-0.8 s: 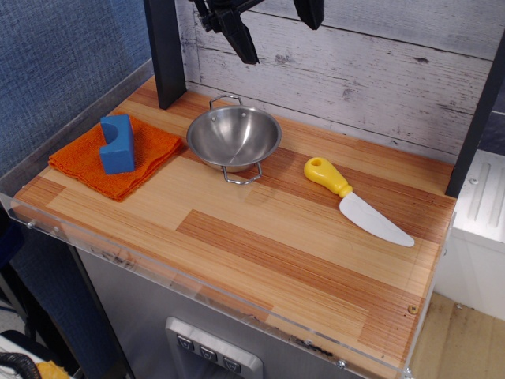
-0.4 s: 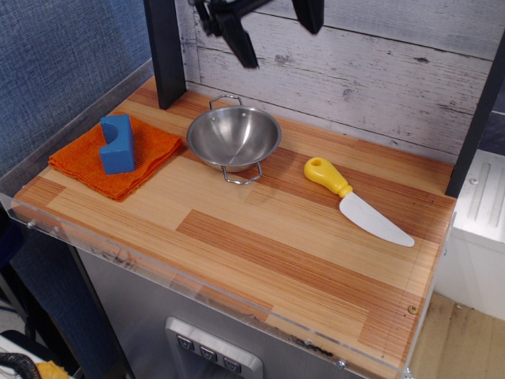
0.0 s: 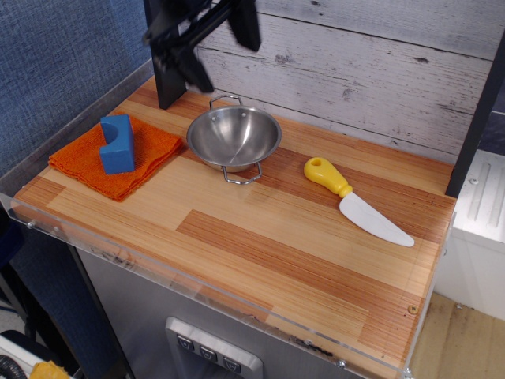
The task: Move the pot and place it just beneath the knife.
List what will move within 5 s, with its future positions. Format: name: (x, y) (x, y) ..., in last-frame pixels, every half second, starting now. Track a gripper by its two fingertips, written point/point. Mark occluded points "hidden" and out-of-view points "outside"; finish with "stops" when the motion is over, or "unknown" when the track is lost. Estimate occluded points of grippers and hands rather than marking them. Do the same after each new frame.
silver metal pot: (234, 138) (234, 138) (234, 138) (234, 138) (234, 138) (236, 140) (238, 143) (241, 146) (233, 120) (254, 134) (290, 182)
black robot gripper: (207, 92)/(253, 51) (202, 117)/(243, 82) (192, 139)/(234, 110) (176, 151)/(222, 125) (173, 161)/(219, 136) (185, 167)/(223, 146) (193, 167)/(219, 152) (201, 167)/(216, 159) (189, 147)/(202, 140) (200, 162)/(215, 154) (229, 207)/(247, 198)

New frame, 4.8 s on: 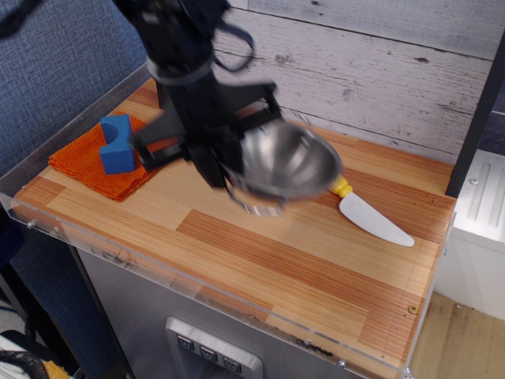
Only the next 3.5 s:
silver metal pot: (279, 160) (305, 214) (331, 268) (339, 249) (317, 243) (319, 242) stops
black robot gripper: (219, 188)/(236, 179) (245, 235)/(264, 227) (272, 283)/(291, 274) (276, 274)/(305, 263) (248, 287)/(294, 272) (239, 258)/(295, 239) (230, 229)/(296, 206) (223, 205)/(297, 179)

